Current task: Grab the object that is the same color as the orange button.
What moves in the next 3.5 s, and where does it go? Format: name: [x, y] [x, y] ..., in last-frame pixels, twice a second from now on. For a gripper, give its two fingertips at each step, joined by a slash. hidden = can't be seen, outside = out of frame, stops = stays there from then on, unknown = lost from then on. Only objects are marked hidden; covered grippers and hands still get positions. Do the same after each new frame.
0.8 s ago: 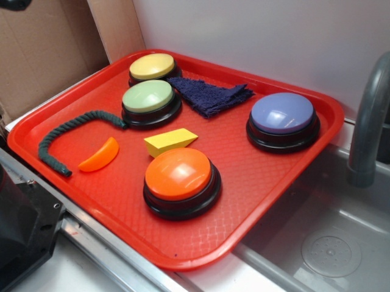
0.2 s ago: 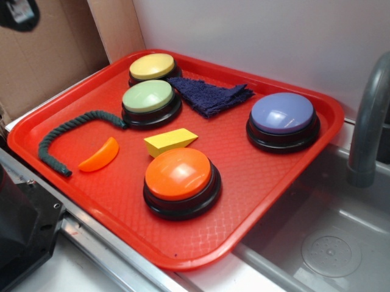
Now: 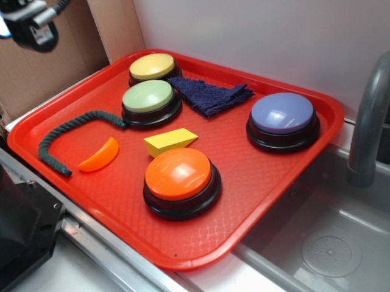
orange toy fruit slice: [100, 156] [100, 156] [100, 155] [100, 155] [99, 154] [98, 154] [95, 156] [73, 134]
robot's right gripper: [14, 39]/[47, 48] [41, 80]/[73, 91] [75, 117]/[105, 129] [91, 148]/[118, 161] [96, 154]/[119, 166] [102, 155]/[116, 162] [97, 157]/[112, 164] [75, 120]/[91, 124]

